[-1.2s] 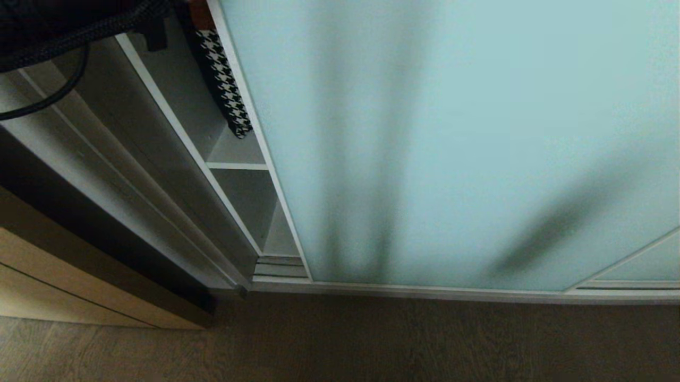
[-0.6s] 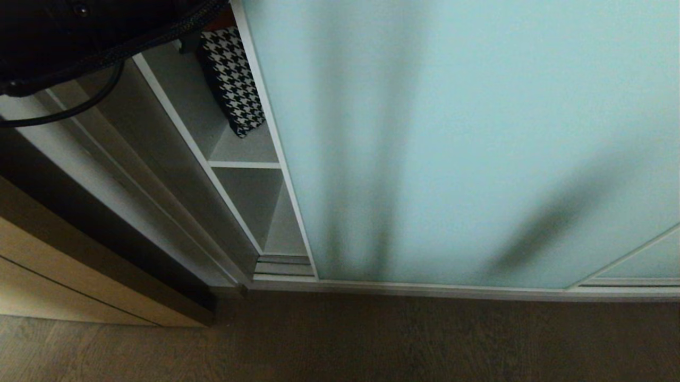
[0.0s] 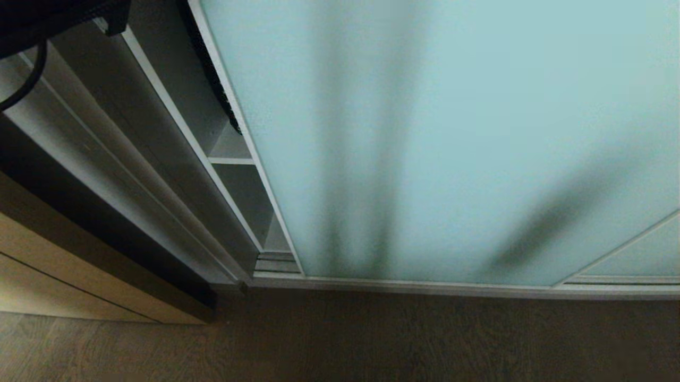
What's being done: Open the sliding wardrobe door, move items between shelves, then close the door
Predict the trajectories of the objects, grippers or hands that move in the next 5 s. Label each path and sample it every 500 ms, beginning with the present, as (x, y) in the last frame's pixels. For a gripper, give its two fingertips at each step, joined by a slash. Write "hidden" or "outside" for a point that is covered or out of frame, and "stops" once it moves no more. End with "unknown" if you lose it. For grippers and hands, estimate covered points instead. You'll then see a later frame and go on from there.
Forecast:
frosted light-blue sliding wardrobe door: (454, 132) (439, 129) (427, 127) (422, 126) stops
robot's left gripper: outside outside outside outside outside outside (142, 26)/(142, 26) (120, 5)/(121, 4) outside outside outside

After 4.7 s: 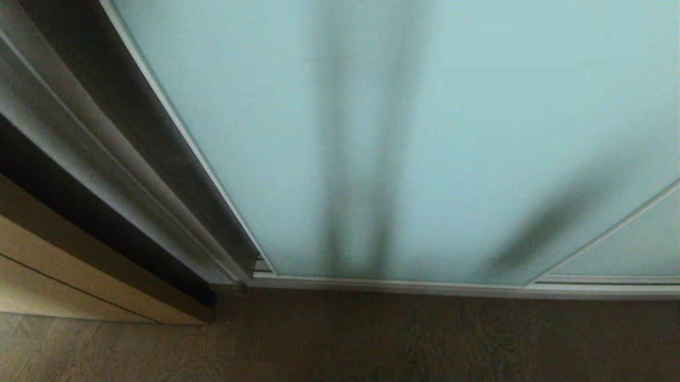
frosted light-blue sliding wardrobe door: (421, 126) (421, 126) (418, 126) (415, 125) (403, 123) (395, 122) stops
robot's left gripper: outside outside outside outside outside outside (42, 107)/(43, 107) outside outside outside outside

